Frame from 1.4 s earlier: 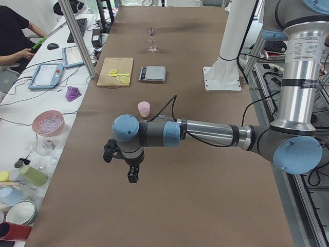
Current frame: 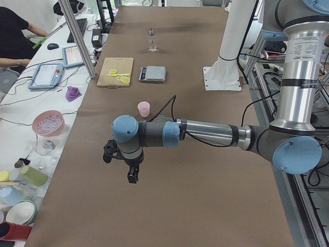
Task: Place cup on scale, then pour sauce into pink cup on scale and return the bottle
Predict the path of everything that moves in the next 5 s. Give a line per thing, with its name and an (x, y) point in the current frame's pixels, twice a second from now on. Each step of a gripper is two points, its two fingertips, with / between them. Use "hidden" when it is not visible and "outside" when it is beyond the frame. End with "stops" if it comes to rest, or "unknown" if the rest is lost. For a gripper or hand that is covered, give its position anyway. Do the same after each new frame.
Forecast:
robot's left gripper: (136, 179)/(140, 160) (135, 178)/(139, 159) (133, 176)/(138, 157) (131, 174)/(136, 155) (128, 171)/(134, 153) (128, 169)/(133, 150) (123, 147)/(126, 130) (133, 116)/(132, 102) (141, 112)/(139, 100) (144, 115)/(142, 104) (144, 115)/(143, 105)

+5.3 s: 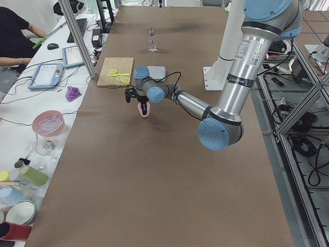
pink cup: (144, 109) (143, 103) (141, 98) (141, 91) (144, 76) (147, 70) (151, 68) (153, 68) stops
robot's left gripper: (144, 115)/(144, 107) (143, 113)/(143, 110) (144, 109)/(144, 108) (141, 92)/(141, 92) (145, 76)/(145, 76) (150, 69)/(150, 68) (153, 69)/(153, 69) (156, 70)/(156, 70) (157, 71)/(155, 68) (157, 66)/(153, 58) (156, 66)/(152, 57)
robot's right gripper: (161, 8)/(161, 5) (161, 8)/(161, 5) (161, 8)/(161, 5) (161, 8)/(161, 5) (161, 8)/(161, 5) (161, 8)/(161, 5) (161, 8)/(161, 5) (161, 8)/(161, 5) (161, 8)/(161, 5) (159, 8)/(158, 5) (157, 4)/(154, 1)

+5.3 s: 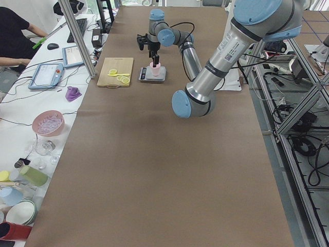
robot's right gripper: (157, 3)/outside (157, 7)/(152, 4) (159, 17)/(155, 13) (163, 24)/(159, 20) (164, 30)/(160, 25) (162, 37)/(159, 32) (160, 39)/(157, 34) (158, 40)/(156, 35) (157, 41)/(155, 36) (156, 44)/(155, 39) (155, 46)/(154, 40)

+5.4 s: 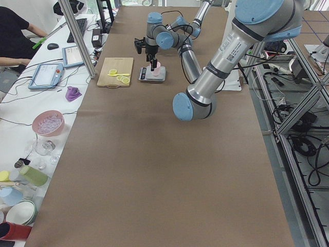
robot's left gripper: (152, 71)/(148, 62) (152, 71)/(148, 62) (152, 71)/(148, 62) (152, 71)/(148, 62) (152, 71)/(148, 63) (153, 71)/(149, 63) (153, 72)/(149, 63) (152, 72)/(148, 63) (152, 72)/(148, 63) (150, 72)/(146, 63) (140, 77)/(139, 67)
robot's right gripper: (154, 48)/(153, 42) (153, 48)/(153, 42) (153, 48)/(153, 42) (153, 48)/(152, 42) (152, 47)/(152, 43) (151, 46)/(150, 42) (145, 42)/(144, 39) (140, 41)/(139, 36) (137, 40)/(136, 35) (136, 38)/(135, 33) (136, 38)/(134, 33)

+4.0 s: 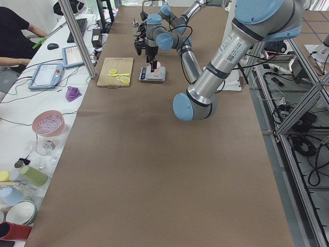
clear glass sauce bottle: (136, 30) (135, 30) (134, 29) (136, 30) (141, 35) (146, 41) (148, 43) (148, 45) (148, 46) stops
robot's left gripper: (152, 72)/(148, 63) (150, 72)/(146, 63) (140, 77)/(139, 67) (128, 90)/(130, 80) (120, 101)/(123, 91) (115, 111)/(118, 100) (112, 120)/(116, 109) (112, 127)/(116, 116) stops
robot's right gripper: (137, 40)/(136, 35) (136, 38)/(135, 33) (136, 38)/(134, 33) (136, 39)/(133, 33) (142, 46)/(139, 39) (146, 48)/(143, 41) (147, 48)/(144, 40) (147, 48)/(144, 41) (147, 50)/(144, 43) stops

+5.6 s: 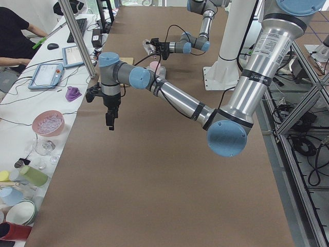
clear glass sauce bottle: (149, 48) (149, 48) (149, 48) (149, 48) (148, 45) (146, 42) (145, 37) (144, 32) stops
robot's left gripper: (112, 130)/(116, 119) (113, 131)/(117, 120) (113, 132)/(117, 120) (113, 131)/(117, 120) (112, 130)/(117, 119) (112, 129)/(116, 118) (112, 128)/(116, 117) (111, 127)/(116, 115) (111, 125)/(116, 114) stops
robot's right gripper: (148, 50)/(146, 44) (148, 49)/(146, 43) (148, 49)/(146, 43) (148, 51)/(146, 44) (147, 50)/(145, 42) (145, 46)/(143, 38) (144, 43)/(142, 35) (143, 39)/(142, 34) (144, 37)/(144, 33) (144, 38)/(144, 34) (146, 40)/(146, 35)

